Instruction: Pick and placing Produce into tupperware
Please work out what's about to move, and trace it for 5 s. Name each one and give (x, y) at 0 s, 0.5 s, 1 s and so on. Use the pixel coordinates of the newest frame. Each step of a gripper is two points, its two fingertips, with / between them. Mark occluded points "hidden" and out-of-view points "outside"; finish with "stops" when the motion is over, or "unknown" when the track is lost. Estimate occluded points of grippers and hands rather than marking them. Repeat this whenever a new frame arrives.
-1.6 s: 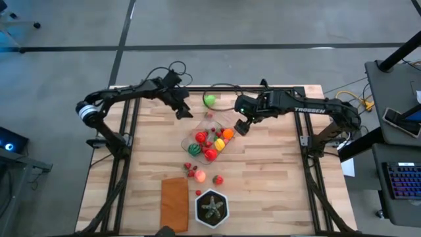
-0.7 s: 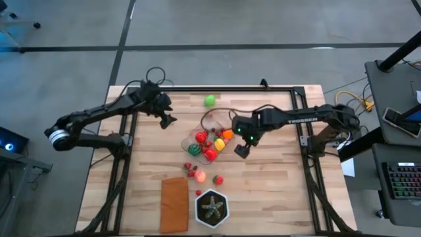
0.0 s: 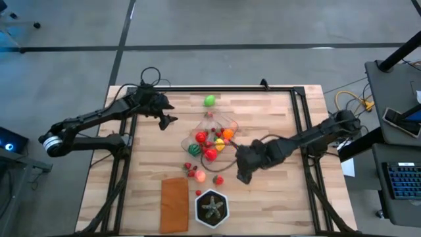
robot's right gripper: (238, 169)/(245, 157) (235, 177)/(242, 167) (230, 177)/(238, 172) (222, 168)/(230, 166) (216, 173)/(227, 170) (218, 173)/(231, 172) (210, 179)/(222, 179) (213, 176)/(225, 173) (212, 181)/(223, 176) stops

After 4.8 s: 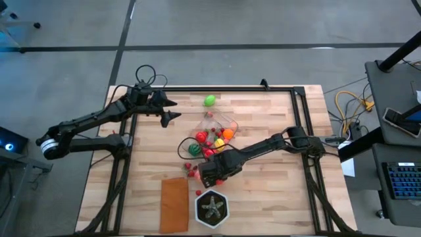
large red strawberry: (218, 180) (217, 179) (217, 179) (216, 176) hidden (210, 148) hidden (209, 145) stops
robot's left gripper: (177, 103)/(180, 113) (177, 103)/(180, 113) (177, 103)/(180, 112) (177, 103)/(180, 112) (177, 103)/(180, 113) (173, 111)/(177, 120) (175, 109)/(179, 118) (192, 105)/(196, 112) (202, 95)/(208, 101) stops
robot's right gripper: (213, 181)/(224, 176) (215, 183)/(226, 179) (216, 182)/(224, 179) (213, 176)/(221, 173) (211, 151)/(219, 148) (206, 144)/(219, 140) (209, 143)/(223, 138) (224, 129)/(240, 126) (236, 121)/(252, 120) (249, 117)/(265, 117) (250, 117)/(266, 118)

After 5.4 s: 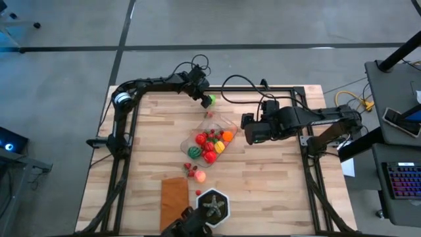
green lime: (210, 101) (210, 101) (209, 99) (209, 98) (207, 105) (210, 129) (213, 135) stops
robot's left gripper: (205, 97)/(210, 102) (206, 97)/(212, 103) (206, 98)/(211, 103) (205, 100)/(210, 104) (205, 96)/(208, 102) (205, 123)/(206, 131) (205, 119)/(207, 131) (188, 123)/(191, 135) (173, 134)/(175, 146) (168, 142)/(172, 152) (174, 156)/(178, 168)
robot's right gripper: (249, 117)/(265, 119) (249, 117)/(265, 119) (249, 116)/(265, 118) (249, 116)/(265, 118) (249, 117)/(265, 117) (248, 117)/(264, 117) (248, 119)/(264, 120) (243, 130)/(258, 131) (237, 135)/(252, 137) (236, 141)/(251, 140) (236, 146)/(251, 143)

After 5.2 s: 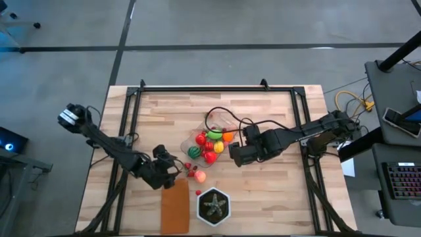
small red strawberry: (187, 166) (187, 166) (187, 166) (187, 166) (187, 166) (184, 161) (184, 150) (203, 134) stops
robot's left gripper: (178, 159)/(182, 171) (181, 160)/(186, 172) (184, 159)/(189, 170) (186, 161)/(190, 169) (188, 163)/(190, 168) (182, 160)/(184, 165) (181, 145)/(182, 150) (195, 136)/(200, 146) (179, 122)/(184, 128) (188, 105)/(189, 114) (198, 97)/(197, 105)
robot's right gripper: (236, 147)/(251, 144) (238, 147)/(253, 143) (238, 146)/(253, 142) (239, 146)/(254, 143) (239, 146)/(254, 143) (239, 146)/(254, 143) (238, 146)/(253, 142) (240, 141)/(254, 138) (240, 141)/(255, 137) (240, 139)/(255, 137) (241, 132)/(256, 132)

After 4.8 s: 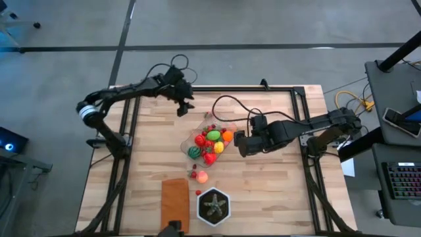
large red strawberry: (209, 144) (209, 144) (209, 144) (210, 145) (211, 146) (214, 148) (219, 152) stops
green lime: (213, 136) (213, 136) (213, 136) (215, 137) (216, 138) (219, 140) (224, 143) stops
small red strawberry: (205, 132) (205, 132) (205, 132) (206, 133) (208, 134) (211, 136) (215, 140) stops
small red strawberry: (209, 115) (209, 115) (209, 115) (210, 120) (210, 123) (210, 124) (211, 124) (211, 123) (209, 122) (216, 132) (217, 133)
clear plastic tupperware: (209, 139) (209, 139) (209, 139) (211, 141) (212, 142) (214, 144) (218, 147) stops
robot's left gripper: (193, 99)/(194, 107) (201, 101)/(200, 109) (205, 106)/(204, 114) (208, 112)/(206, 119) (213, 116)/(211, 123) (215, 118)/(212, 125) (214, 119)/(212, 126) (214, 119)/(213, 125) (212, 118)/(211, 123) (216, 125)/(214, 131) (218, 130)/(216, 140)

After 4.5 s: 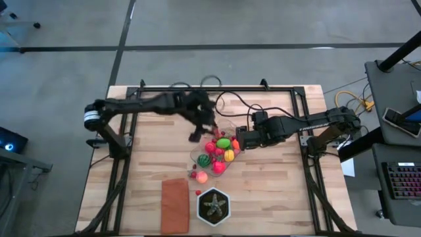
large red strawberry: (219, 152) (219, 152) (219, 152) (219, 152) (219, 152) (212, 140) (211, 135) stops
green lime: (224, 143) (224, 143) (224, 143) (224, 143) (224, 143) (218, 132) (216, 127) stops
small red strawberry: (215, 140) (215, 140) (215, 141) (214, 142) (214, 142) (208, 131) (206, 127) stops
small red strawberry: (216, 132) (217, 133) (219, 134) (220, 136) (220, 136) (214, 124) (212, 120) stops
clear plastic tupperware: (218, 147) (218, 147) (218, 147) (218, 147) (218, 147) (212, 135) (211, 131) stops
robot's left gripper: (216, 125)/(214, 131) (218, 130)/(216, 140) (207, 129)/(206, 140) (192, 122)/(194, 133) (175, 126)/(178, 136) (173, 127)/(177, 137) (176, 138)/(178, 148) (177, 149)/(177, 159) (180, 152)/(185, 159) (185, 161)/(191, 167) (191, 163)/(197, 170)
robot's right gripper: (244, 130)/(260, 130) (245, 139)/(260, 138) (245, 161)/(259, 158) (245, 163)/(247, 162) (235, 165)/(235, 165) (227, 150)/(227, 150) (228, 143)/(228, 143) (242, 145)/(242, 145) (242, 151)/(242, 151) (244, 158)/(244, 158) (244, 159)/(244, 159)

